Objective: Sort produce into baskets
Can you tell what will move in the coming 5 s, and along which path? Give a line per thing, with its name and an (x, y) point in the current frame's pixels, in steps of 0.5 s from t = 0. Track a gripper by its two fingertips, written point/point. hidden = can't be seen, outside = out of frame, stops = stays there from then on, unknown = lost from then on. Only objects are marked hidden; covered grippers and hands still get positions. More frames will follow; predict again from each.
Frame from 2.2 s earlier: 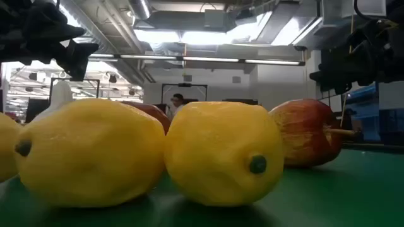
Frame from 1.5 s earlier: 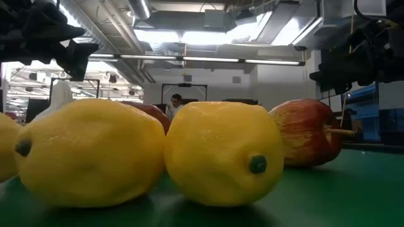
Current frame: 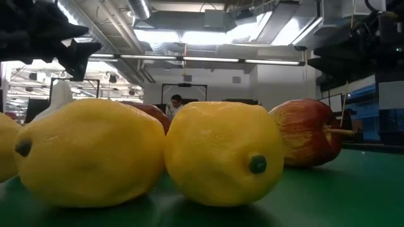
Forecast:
robot's left gripper: (102, 47)/(91, 34) (110, 55)/(105, 45) (107, 22)/(101, 7) outside (133, 25)/(129, 13) (129, 69)/(130, 61) (110, 99)/(104, 96) (91, 109)/(81, 109) (78, 133)/(65, 131) (67, 148)/(58, 147) (72, 141)/(71, 138)
robot's right gripper: (315, 50)/(310, 60) (317, 26)/(312, 39) outside/(300, 10) (271, 32)/(266, 43) (258, 60)/(258, 70) (271, 105)/(267, 105) (265, 106)/(263, 106) stops

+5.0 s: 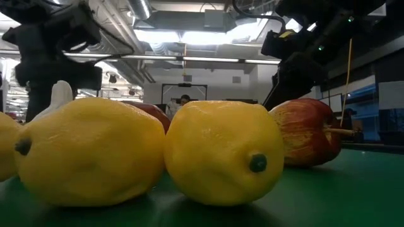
light green cucumber: hidden (116, 71) (108, 75) (98, 79) (89, 84) hidden hidden hidden hidden hidden hidden
robot's left gripper: (72, 141)/(71, 138) (112, 85)/(117, 78) (87, 72)/(96, 69) (82, 77)/(93, 77) (83, 90)/(93, 91) (83, 105)/(92, 107) (86, 109)/(96, 110) (81, 122)/(92, 122) (79, 123)/(96, 123) (93, 110)/(109, 108) (108, 77)/(118, 61)

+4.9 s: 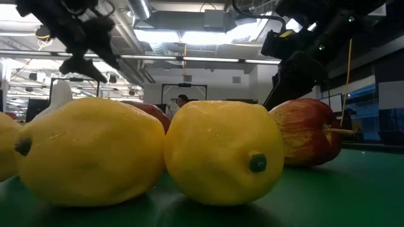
light green cucumber: hidden hidden hidden hidden hidden hidden hidden (107, 80) (95, 87) hidden hidden
robot's left gripper: (108, 81)/(119, 68) (93, 80)/(96, 60) (63, 118)/(62, 113) (53, 132)/(53, 135) (37, 152)/(36, 155) (48, 145)/(55, 144) (98, 108)/(109, 105) (104, 88)/(114, 87) (82, 98)/(94, 99) (75, 116)/(85, 119) (77, 116)/(91, 121)
robot's right gripper: (265, 106)/(264, 107) (265, 106)/(266, 108) (265, 106)/(265, 108) (265, 106)/(265, 108) (265, 106)/(265, 108) (265, 106)/(265, 108) (265, 105)/(265, 108) (264, 123)/(265, 121) (259, 119)/(259, 120) stops

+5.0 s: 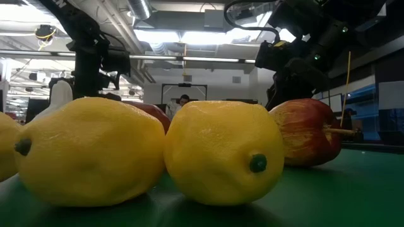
dark green cucumber: hidden hidden hidden hidden hidden hidden hidden (146, 91) (139, 86) hidden hidden
robot's left gripper: (77, 116)/(91, 121) (94, 110)/(109, 113) (150, 78)/(150, 71) (161, 110)/(156, 110) (157, 135)/(149, 135) (149, 150)/(143, 151) (154, 132)/(154, 131) (153, 90)/(160, 87) (143, 88)/(152, 86) (139, 109)/(149, 108) (136, 115)/(148, 115)

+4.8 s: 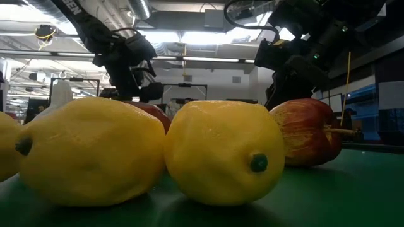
robot's left gripper: (137, 115)/(147, 114) (142, 109)/(156, 108) (168, 78)/(177, 74) (178, 87)/(182, 83) (177, 110)/(180, 109) (169, 135)/(173, 138) (164, 146)/(167, 148) (167, 141)/(170, 141) (168, 94)/(175, 91) (148, 87)/(155, 86) (140, 107)/(148, 106)

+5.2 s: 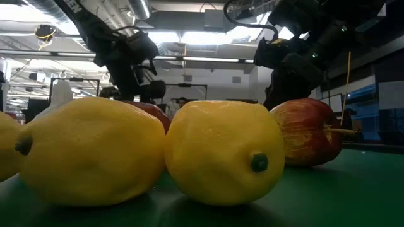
orange carrot: hidden hidden hidden hidden hidden hidden hidden (202, 99) (194, 88) (184, 88) (179, 98)
robot's left gripper: (139, 113)/(147, 113) (136, 116)/(150, 116) (146, 104)/(161, 104) (183, 82)/(189, 77) (198, 113)/(202, 109) (195, 139)/(198, 137) (192, 149)/(195, 148) (198, 124)/(202, 121) (193, 80)/(199, 77) (176, 100)/(183, 97) (174, 104)/(181, 101)

